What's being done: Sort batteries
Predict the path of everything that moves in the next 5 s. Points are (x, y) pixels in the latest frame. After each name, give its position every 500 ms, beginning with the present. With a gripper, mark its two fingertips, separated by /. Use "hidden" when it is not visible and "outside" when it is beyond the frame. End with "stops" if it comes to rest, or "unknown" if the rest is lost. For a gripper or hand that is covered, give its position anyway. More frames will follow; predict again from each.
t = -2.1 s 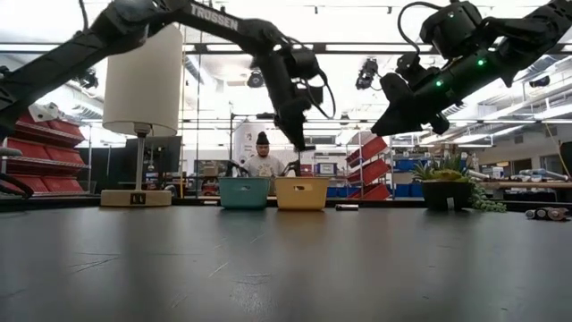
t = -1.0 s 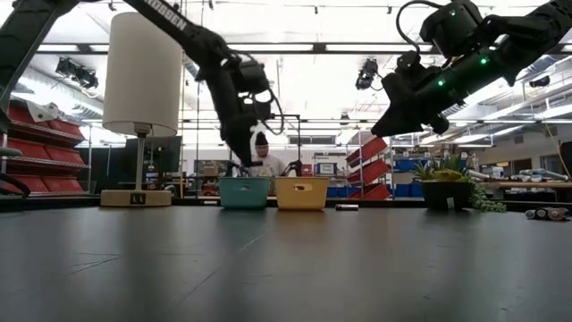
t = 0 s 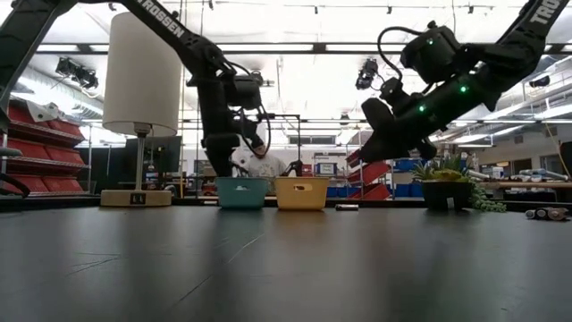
teal bin: (241, 193) (241, 193) (245, 193) (248, 193) (253, 193) (260, 193) stops
left gripper: (223, 181)/(229, 179) (230, 151)/(233, 149) (227, 167)/(231, 165) (224, 182)/(228, 180) (226, 191)/(230, 189) (233, 189)/(237, 187) (236, 174)/(240, 171) (239, 158)/(243, 156) (253, 137)/(257, 133) (284, 106)/(287, 100) (325, 98)/(328, 91)
right gripper: (357, 157)/(366, 163) (342, 148)/(350, 157) (327, 161)/(335, 168) (311, 174)/(319, 180) (300, 176)/(308, 182) (295, 164)/(301, 168) (332, 125)/(337, 131) (368, 86)/(373, 95) (403, 79)/(407, 87) (433, 118)/(438, 125) (439, 131)/(445, 136)

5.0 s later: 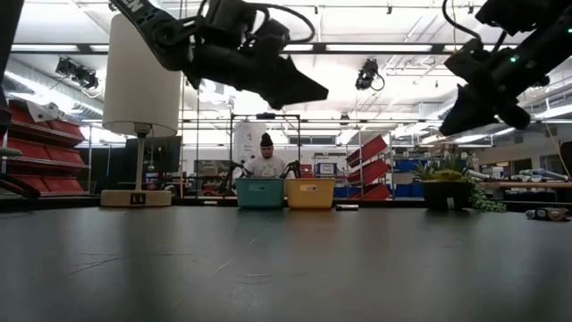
copper and black battery: hidden hidden hidden hidden hidden hidden hidden hidden hidden (42, 214) (80, 213)
left gripper: (325, 98)/(328, 91) (234, 175)/(240, 173) (128, 185)/(166, 174) outside outside outside outside outside outside (66, 191)/(105, 190) (81, 204)/(118, 200)
right gripper: (439, 131)/(445, 136) (403, 148)/(409, 154) (384, 149)/(390, 153) (373, 137)/(378, 141) (362, 126)/(367, 129) (359, 122)/(364, 126) (359, 123)/(364, 127) (360, 125)/(365, 129) (360, 126)/(364, 130) (359, 127)/(364, 131) (361, 131)/(365, 135)

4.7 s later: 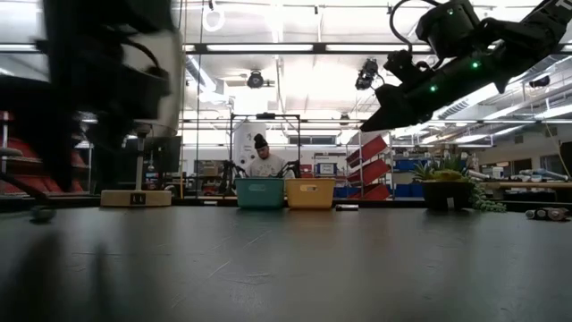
copper and black battery: (42, 214) (105, 212) (131, 212) (143, 205) (200, 174) (259, 142) (268, 145) (270, 153) (264, 157) (264, 149) (269, 150)
left gripper: (66, 191)/(105, 190) (92, 212)/(128, 208) (116, 221)/(140, 215) (148, 213)/(156, 208) (211, 176)/(215, 171) (264, 145)/(270, 142) (271, 147)/(276, 143) (275, 152)/(280, 148) (268, 159)/(273, 155) (268, 152)/(273, 147) (273, 150)/(278, 146)
right gripper: (359, 128)/(364, 131) (362, 134)/(366, 137) (363, 136)/(367, 140) (363, 136)/(367, 140) (363, 136)/(367, 140) (363, 135)/(367, 139) (363, 133)/(367, 137) (366, 139)/(370, 143) stops

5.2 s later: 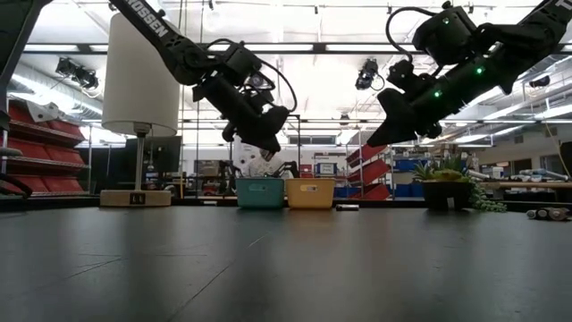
left gripper: (275, 152)/(281, 148) (280, 152)/(288, 149) (286, 150)/(296, 146) (285, 143)/(295, 138) (274, 130)/(282, 123) (254, 139)/(259, 132) (250, 147)/(254, 139) (257, 152)/(261, 145) (264, 158)/(269, 151) stops
right gripper: (366, 142)/(371, 147) (366, 144)/(370, 147) (366, 146)/(370, 150) (375, 149)/(380, 153) (399, 154)/(404, 158) (474, 174)/(482, 170) (511, 188)/(519, 182) (523, 197)/(530, 192) (536, 207)/(540, 203) (543, 221)/(539, 215) (536, 221)/(541, 215)

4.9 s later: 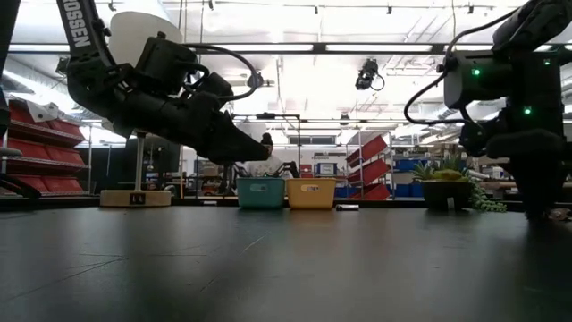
black and silver battery: (535, 215) (530, 215) (511, 215) (511, 215) (511, 215) (511, 215) (509, 214) (498, 213) (488, 212) (479, 211) (472, 211)
dark battery with silver end: (543, 214) (542, 214) (509, 183) (399, 152) (321, 100) (305, 101) (305, 102) (294, 120) (284, 137) (275, 151) hidden
copper and black battery: (559, 215) (563, 215) (570, 215) (566, 215) (553, 214) (542, 214) stops
left gripper: (265, 159)/(270, 152) (265, 159)/(270, 152) (265, 161)/(269, 153) (265, 159)/(270, 152) (287, 118)/(288, 112) (315, 106)/(308, 103) (316, 99)/(312, 98) (302, 119)/(302, 117) (288, 139)/(291, 137) (276, 155)/(283, 153) (276, 155)/(284, 152)
right gripper: (535, 221)/(541, 216) (538, 220)/(542, 215) (500, 181)/(516, 186) (392, 148)/(407, 162) (313, 80)/(317, 118) (297, 80)/(300, 119) (295, 79)/(298, 117) (334, 114)/(341, 140) (373, 150)/(384, 163) (415, 180)/(429, 182) (468, 189)/(477, 188)

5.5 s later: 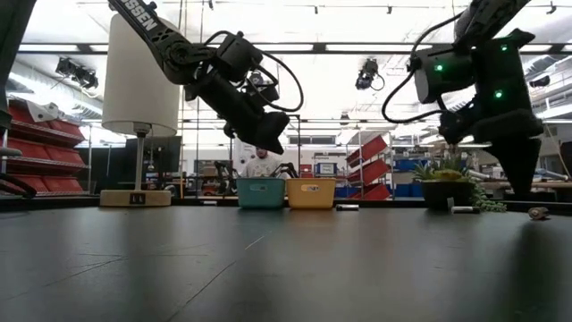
copper and black battery: (538, 214) (538, 214) (539, 214) (535, 213) (528, 213) (529, 213) (527, 213) (527, 213) (531, 213) (520, 208) (467, 193)
left gripper: (275, 155)/(284, 152) (274, 156)/(282, 155) (273, 157)/(281, 156) (279, 161)/(285, 160) (291, 164)/(295, 160) (296, 160)/(299, 157) (295, 162)/(299, 158) (292, 166)/(296, 162) (292, 171)/(296, 167) (297, 175)/(302, 172) (307, 170)/(311, 166)
right gripper: (520, 198)/(525, 194) (533, 201)/(551, 207) (528, 208)/(543, 216) (510, 212)/(520, 219) (492, 208)/(499, 213) (496, 199)/(508, 206) (507, 203)/(527, 205) (506, 212)/(524, 216) (508, 217)/(522, 224) (500, 212)/(508, 217) (453, 194)/(459, 198)

